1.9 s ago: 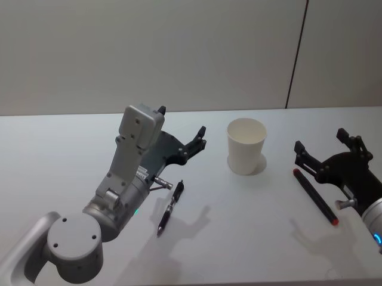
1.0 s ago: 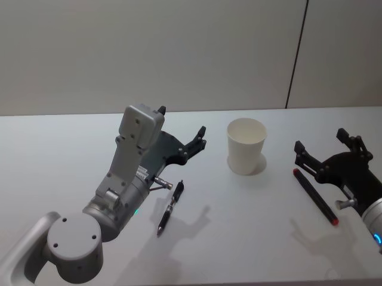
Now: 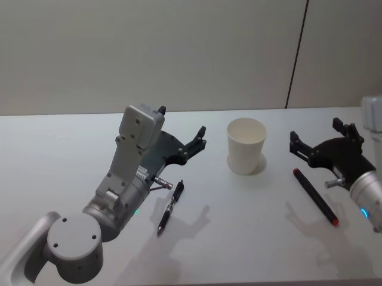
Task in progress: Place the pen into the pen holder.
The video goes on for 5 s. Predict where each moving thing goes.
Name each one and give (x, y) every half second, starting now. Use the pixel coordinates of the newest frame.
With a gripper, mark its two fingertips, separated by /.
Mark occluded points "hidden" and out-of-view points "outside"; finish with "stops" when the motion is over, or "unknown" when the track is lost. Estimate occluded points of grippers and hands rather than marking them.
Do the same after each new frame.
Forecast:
black marker with red ends: (316, 197) (316, 197) (316, 197) (316, 197) (316, 197) (316, 197) (316, 197) (316, 197) (313, 197) (311, 186) (306, 160)
robot's right gripper: (292, 136)/(333, 123) (299, 139)/(337, 126) (301, 150)/(336, 138) (294, 162)/(327, 150) (289, 173)/(320, 162) (288, 178)/(319, 167) (287, 178)/(317, 168) (291, 179)/(309, 173) (296, 181)/(302, 179) (294, 170)/(300, 168) (293, 143)/(299, 141)

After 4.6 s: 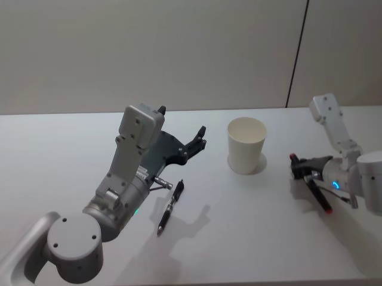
black marker with red ends: (311, 184) (305, 155) (298, 126) (287, 99) (268, 81) (258, 82) (252, 90) (248, 97) (245, 110) (242, 127) (239, 141)
robot's right gripper: (294, 165)/(300, 163) (292, 136)/(298, 134) (286, 105)/(293, 103) (273, 75)/(280, 72) (255, 57)/(262, 55) (246, 60)/(253, 58) (240, 68)/(247, 66) (238, 74)/(244, 72) (232, 82)/(245, 78) (224, 89)/(253, 79) (228, 83)/(261, 72)

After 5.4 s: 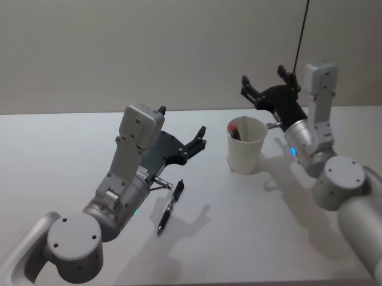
robot's left gripper: (162, 111)/(200, 130) (162, 111)/(200, 130) (162, 111)/(200, 130) (162, 111)/(200, 130) (162, 111)/(200, 130) (161, 117)/(199, 136) (158, 137)/(195, 154) (151, 166)/(187, 179) (149, 188)/(184, 200) (153, 199)/(186, 212) (153, 204)/(186, 216)
robot's right gripper: (243, 79)/(277, 69) (278, 78)/(314, 68) (307, 92)/(344, 81) (321, 111)/(359, 98) (328, 123)/(366, 108) (330, 126)/(368, 111) stops

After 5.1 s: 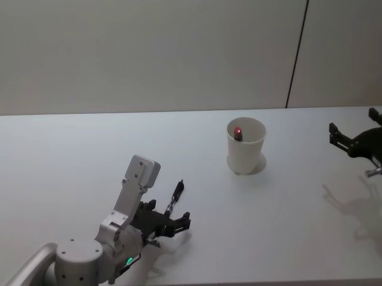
black ballpoint pen: (170, 207) (170, 207) (170, 207) (171, 208) (173, 209) (170, 198) (173, 169) (192, 139) (218, 130) (242, 127) (263, 132)
robot's left gripper: (153, 205)/(185, 217) (152, 207)/(183, 219) (154, 210)/(178, 219) (159, 218)/(168, 222) (160, 222)/(165, 224) (157, 210)/(162, 213) (159, 183)/(164, 186) (174, 158)/(179, 161) (198, 144)/(202, 148) (220, 144)/(224, 149) (239, 148)/(243, 153)

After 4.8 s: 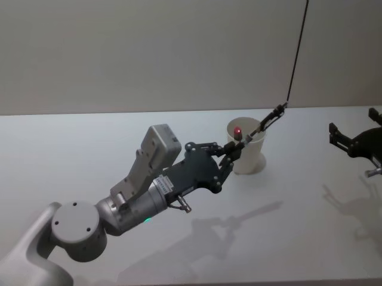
black ballpoint pen: (257, 130) (273, 135) (277, 136) (280, 136) stops
robot's left gripper: (232, 147)/(236, 152) (247, 150)/(250, 155) (252, 151)/(255, 156) stops
robot's right gripper: (331, 127)/(369, 112) (331, 127)/(369, 112) (330, 127)/(368, 112) (325, 130)/(360, 112) (324, 138)/(356, 118) (329, 142)/(357, 122) (330, 143)/(353, 124) (325, 147)/(343, 128) (312, 144)/(328, 130) (298, 140)/(313, 131) (290, 134)/(308, 129)

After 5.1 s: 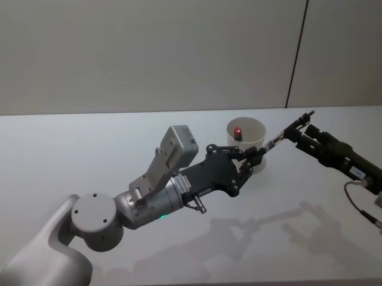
black ballpoint pen: (281, 136) (281, 136) (281, 136) (281, 136) (281, 135) (281, 132) (284, 127) (298, 105) (300, 76) (286, 75) (269, 85)
robot's left gripper: (254, 152)/(257, 157) (254, 152)/(257, 157) (254, 152)/(257, 157) (254, 152)/(257, 157) (254, 151)/(257, 157) (253, 149)/(260, 159) (248, 140)/(267, 167) (245, 137)/(269, 171) stops
robot's right gripper: (289, 133)/(307, 129) (285, 130)/(303, 130) (286, 129)/(303, 132) (291, 126)/(299, 129) (298, 121)/(300, 122) (303, 115)/(304, 116) (306, 110)/(308, 111) (317, 88)/(319, 88) (315, 61)/(317, 60) (298, 51)/(301, 49) (277, 65)/(279, 63)

